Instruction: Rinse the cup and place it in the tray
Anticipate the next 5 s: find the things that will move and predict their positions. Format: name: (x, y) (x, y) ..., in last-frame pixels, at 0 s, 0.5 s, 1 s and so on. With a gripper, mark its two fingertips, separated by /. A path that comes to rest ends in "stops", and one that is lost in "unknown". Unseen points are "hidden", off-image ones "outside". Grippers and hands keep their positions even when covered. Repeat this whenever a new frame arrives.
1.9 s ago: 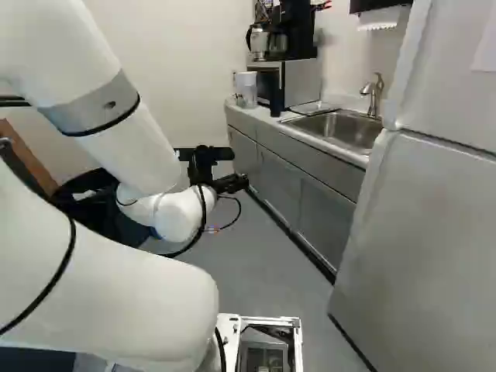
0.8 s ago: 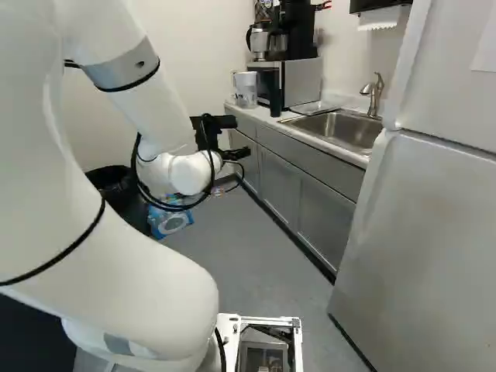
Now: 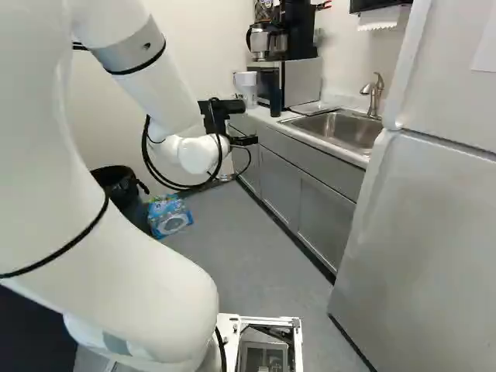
black two-finger gripper: (221, 139)/(256, 139) (233, 131)/(267, 130) (245, 122)/(279, 121) (257, 112)/(291, 111) (270, 102)/(303, 102) (282, 92)/(315, 92) (293, 82)/(326, 82) (300, 71)/(333, 71) (304, 61)/(338, 60) (305, 55)/(339, 55) (305, 53)/(340, 53)

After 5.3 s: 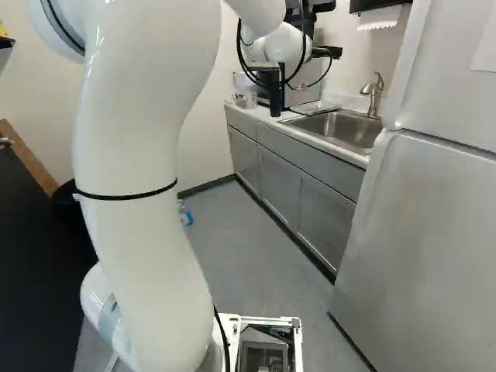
metal faucet handle: (380, 80) (380, 80) (380, 80) (380, 80) (379, 80) (379, 80) (379, 80) (378, 81) (369, 82) (360, 82) (363, 84)
black two-finger gripper: (306, 53)/(341, 53) (310, 52)/(346, 54) (313, 51)/(350, 53) (314, 50)/(351, 51) stops

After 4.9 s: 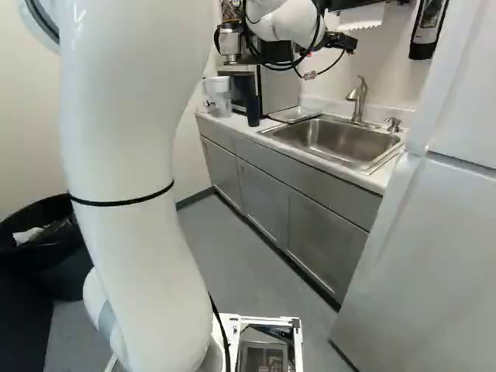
black two-finger gripper: (315, 49)/(353, 50) (315, 49)/(353, 50) (315, 49)/(353, 50) (315, 49)/(352, 50) (314, 49)/(352, 50) (314, 49)/(352, 50) (315, 49)/(353, 50) (314, 57)/(352, 58) (313, 67)/(351, 67) (311, 78)/(348, 80) (312, 83)/(350, 84)

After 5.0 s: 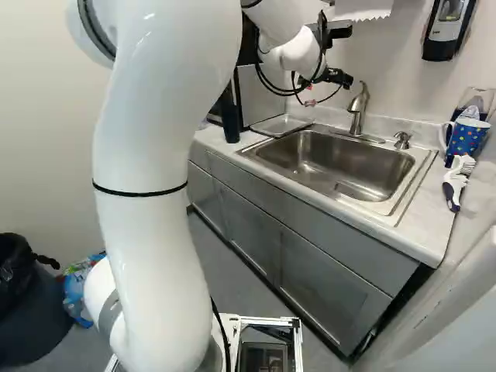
black two-finger gripper: (312, 83)/(350, 84) (319, 83)/(355, 84) (326, 83)/(361, 84) (330, 82)/(364, 84) (332, 81)/(365, 82) (336, 77)/(368, 78) (332, 75)/(366, 77) (327, 75)/(363, 77) (318, 77)/(355, 81) (306, 84)/(345, 89) (299, 96)/(340, 102)

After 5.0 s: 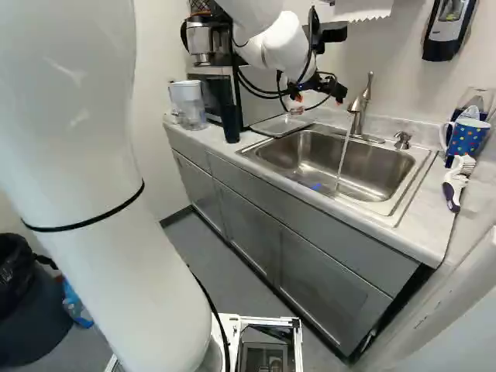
black two-finger gripper: (299, 96)/(340, 102) (298, 108)/(341, 118) (303, 120)/(348, 134) (300, 123)/(345, 138) (296, 125)/(339, 139) (280, 125)/(322, 138) (264, 125)/(306, 136) (249, 125)/(291, 135) (234, 124)/(275, 133) (221, 123)/(261, 131) (212, 121)/(250, 128)

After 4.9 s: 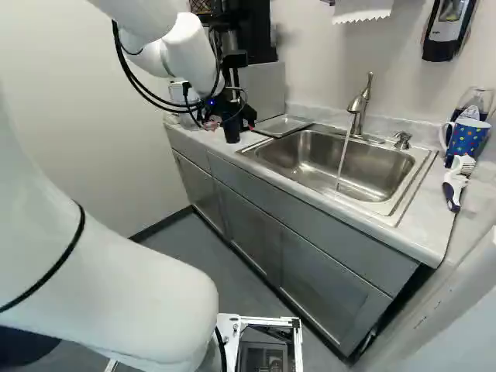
black two-finger gripper: (213, 122)/(251, 129) (208, 119)/(245, 125) (211, 122)/(246, 128) (213, 122)/(248, 127) (215, 122)/(249, 127) (217, 121)/(251, 126) (219, 118)/(252, 122) (221, 115)/(253, 118) (221, 117)/(252, 120) (222, 120)/(251, 123) (224, 122)/(250, 125)

